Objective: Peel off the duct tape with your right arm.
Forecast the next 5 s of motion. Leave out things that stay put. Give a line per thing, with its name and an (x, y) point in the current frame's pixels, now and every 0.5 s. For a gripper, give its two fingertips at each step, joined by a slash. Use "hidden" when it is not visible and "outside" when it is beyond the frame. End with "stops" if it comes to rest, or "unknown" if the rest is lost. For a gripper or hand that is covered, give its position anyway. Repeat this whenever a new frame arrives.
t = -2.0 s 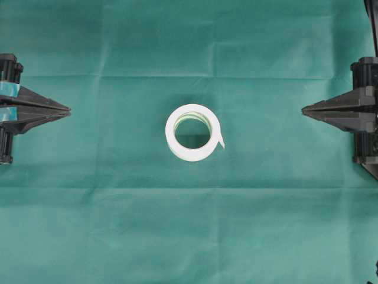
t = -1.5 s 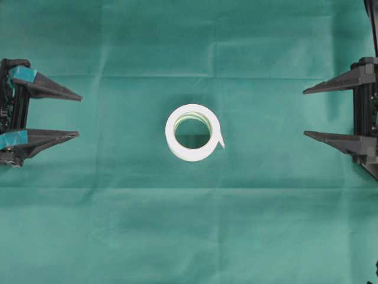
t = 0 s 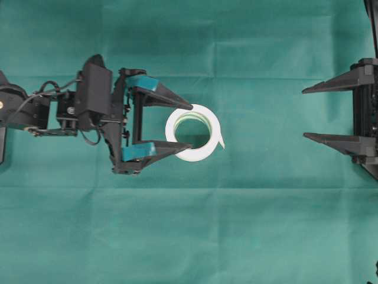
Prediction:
white duct tape roll: (193, 133) (193, 133) (193, 133) (193, 133) (193, 133) (192, 132) (189, 130) (189, 130) (194, 122) (197, 116) (197, 116)
robot's left gripper: (193, 104)/(192, 152) (198, 117)/(198, 161) (193, 126)/(193, 168) (199, 132)/(199, 171) (199, 137)/(200, 174) (199, 140)/(199, 175) (198, 152)/(198, 160) (202, 153)/(201, 162) (210, 146)/(209, 156) (211, 141)/(210, 151) (211, 141)/(210, 151)
robot's right gripper: (308, 141)/(303, 90) (307, 142)/(303, 92) (307, 143)/(302, 94) (307, 143)/(302, 94) (307, 144)/(303, 94) (307, 144)/(303, 95) (308, 144)/(303, 95) (307, 144)/(303, 96) (301, 146)/(296, 99) (267, 149)/(263, 103) (243, 146)/(241, 102)

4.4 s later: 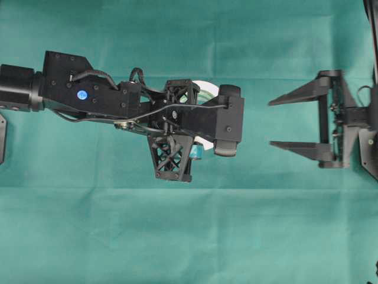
white duct tape roll: (197, 116) (197, 116) (197, 117) (196, 117) (197, 115) (197, 116) (196, 128) (195, 141) (197, 179) (206, 215) (209, 218)
robot's left gripper: (211, 141)/(210, 151) (211, 141)/(210, 151) (211, 141)/(210, 151) (209, 143)/(208, 153) (209, 142)/(208, 152) (209, 142)/(208, 152) (208, 149)/(206, 159) (198, 173)/(195, 183) (191, 217)/(185, 226) (186, 255)/(178, 262) (192, 261)/(184, 267)
robot's right gripper: (274, 148)/(270, 102) (247, 146)/(245, 101) (230, 143)/(230, 101) (231, 118)/(231, 116) (235, 117)/(235, 116) (235, 117)/(235, 116) (236, 114)/(236, 114) (236, 108)/(236, 107) (237, 97)/(237, 96) stops

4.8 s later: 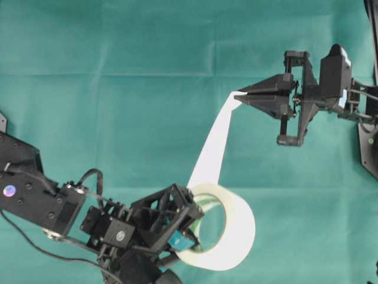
white duct tape roll: (214, 227) (202, 207) (191, 186) (189, 168) (191, 146) (186, 124) (178, 97) (173, 53) (163, 18) (150, 1) (122, 24)
robot's left gripper: (193, 260)/(185, 267) (184, 251)/(176, 258) (178, 213)/(172, 222) (181, 203)/(177, 213) (188, 182)/(184, 192) (183, 166)/(181, 178) (182, 136)/(180, 148) (181, 87)/(181, 99) (176, 40)/(178, 53) (157, 21)/(161, 35) (150, 57)/(153, 70)
robot's right gripper: (237, 94)/(237, 94) (236, 95)/(236, 95) (235, 91)/(235, 91) (234, 94)/(234, 93) (232, 97)/(232, 97) (226, 100)/(226, 99) (224, 101)/(224, 101) stops

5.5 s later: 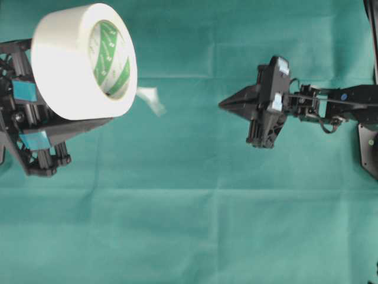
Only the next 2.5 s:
white duct tape roll: (84, 62) (104, 73) (133, 82) (165, 89) (188, 98) (197, 108)
robot's left gripper: (108, 105)/(111, 119) (122, 113)/(123, 127) (132, 116)/(132, 129) (180, 124)/(178, 134) (189, 129)/(186, 138) (196, 137)/(193, 146)
robot's right gripper: (219, 107)/(219, 107) (219, 113)/(219, 113) (238, 101)/(238, 101) (252, 100)/(253, 92) (272, 111)/(275, 82) (278, 111)/(281, 83)

